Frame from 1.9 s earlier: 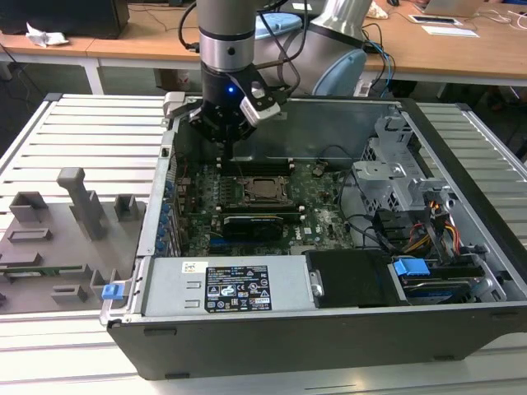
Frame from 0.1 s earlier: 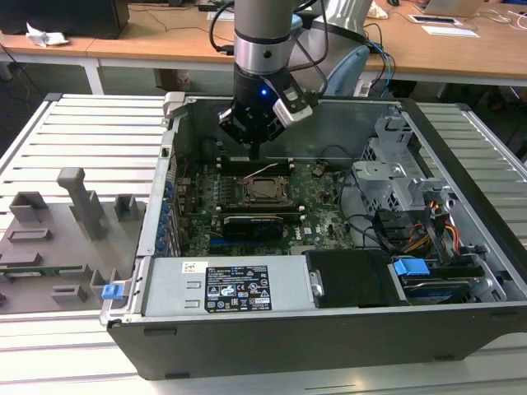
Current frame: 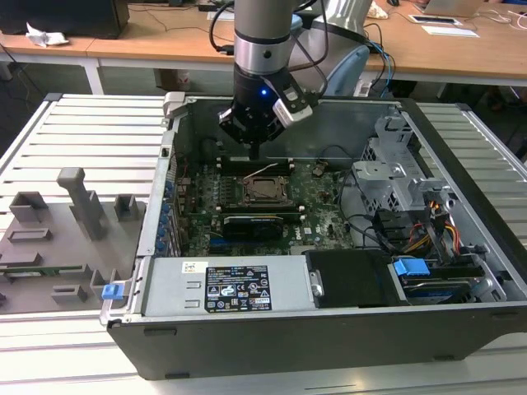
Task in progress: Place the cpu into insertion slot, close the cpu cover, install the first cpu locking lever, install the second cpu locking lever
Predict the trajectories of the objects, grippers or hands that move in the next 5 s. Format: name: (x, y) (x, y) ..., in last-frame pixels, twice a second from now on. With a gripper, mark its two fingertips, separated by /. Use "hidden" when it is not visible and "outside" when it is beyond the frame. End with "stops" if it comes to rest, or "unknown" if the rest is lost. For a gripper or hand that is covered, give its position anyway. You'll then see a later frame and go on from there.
gripper: (254, 159)/(254, 159) (254, 157)/(254, 157) (257, 161)/(257, 161) (258, 164)/(258, 164) (261, 164)/(260, 165) (263, 165)/(263, 165) (265, 166)/(265, 167) (266, 168)/(266, 168) stops

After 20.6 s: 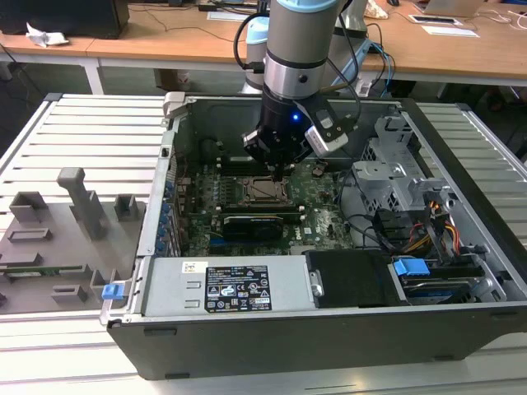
gripper: (277, 180)/(276, 180) (277, 181)/(276, 181) (277, 181)/(276, 181) (276, 182)/(275, 182) (276, 186)/(275, 186) (275, 187)/(275, 187) (274, 187)/(274, 187) (274, 187)/(273, 187) stops

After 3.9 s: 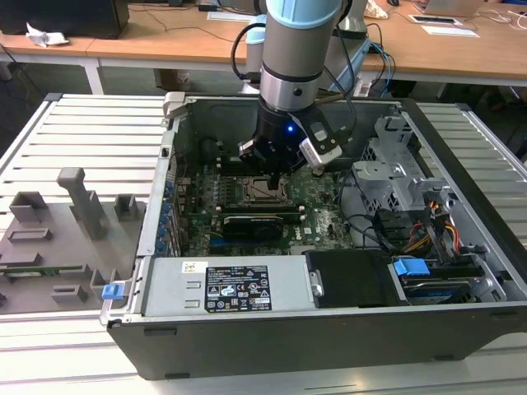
gripper: (273, 189)/(272, 189) (272, 190)/(272, 190) (272, 191)/(271, 191) (271, 193)/(271, 193) (267, 195)/(267, 195) (266, 197)/(265, 197) (261, 197)/(261, 197) (256, 199)/(256, 199) (255, 200)/(255, 200) (253, 202)/(252, 202) (248, 203)/(248, 203)

